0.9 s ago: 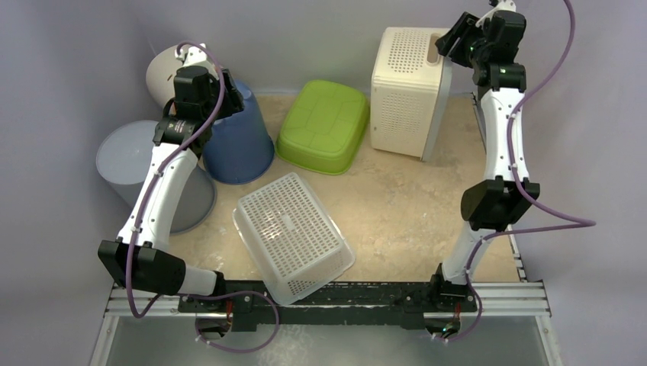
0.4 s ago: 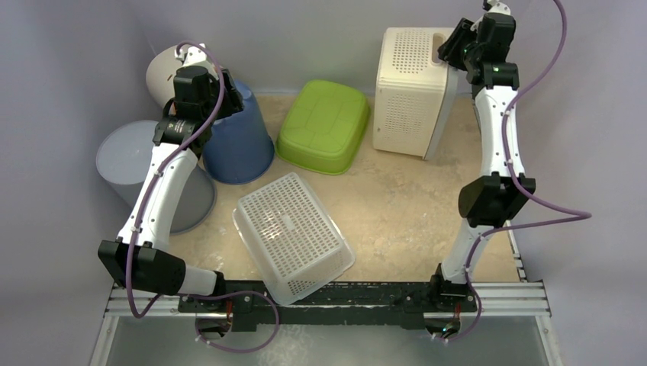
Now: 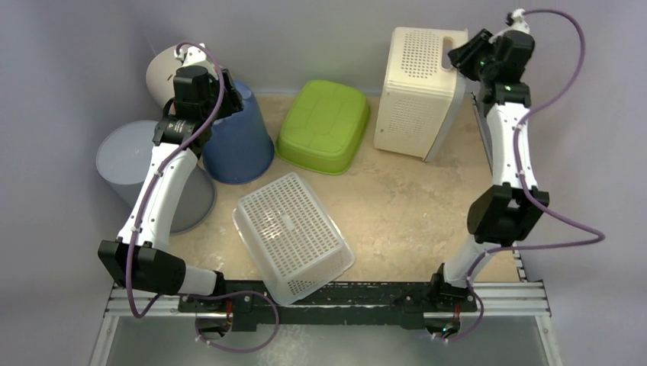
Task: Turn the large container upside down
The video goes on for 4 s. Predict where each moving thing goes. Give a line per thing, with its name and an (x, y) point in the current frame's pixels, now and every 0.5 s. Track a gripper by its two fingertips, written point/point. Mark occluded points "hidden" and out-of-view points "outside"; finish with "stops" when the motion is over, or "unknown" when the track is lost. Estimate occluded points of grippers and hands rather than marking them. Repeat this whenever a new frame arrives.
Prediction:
large cream perforated basket: (420, 93) (428, 90) (455, 89) (462, 91) (433, 118) stops
robot's right gripper: (452, 55)/(461, 60) (459, 64)/(461, 69) (489, 80)/(489, 86) (497, 90)/(497, 96) (447, 169)/(448, 177) (447, 169)/(452, 182) (465, 158)/(474, 172) (460, 143)/(474, 157) (405, 93)/(435, 98)

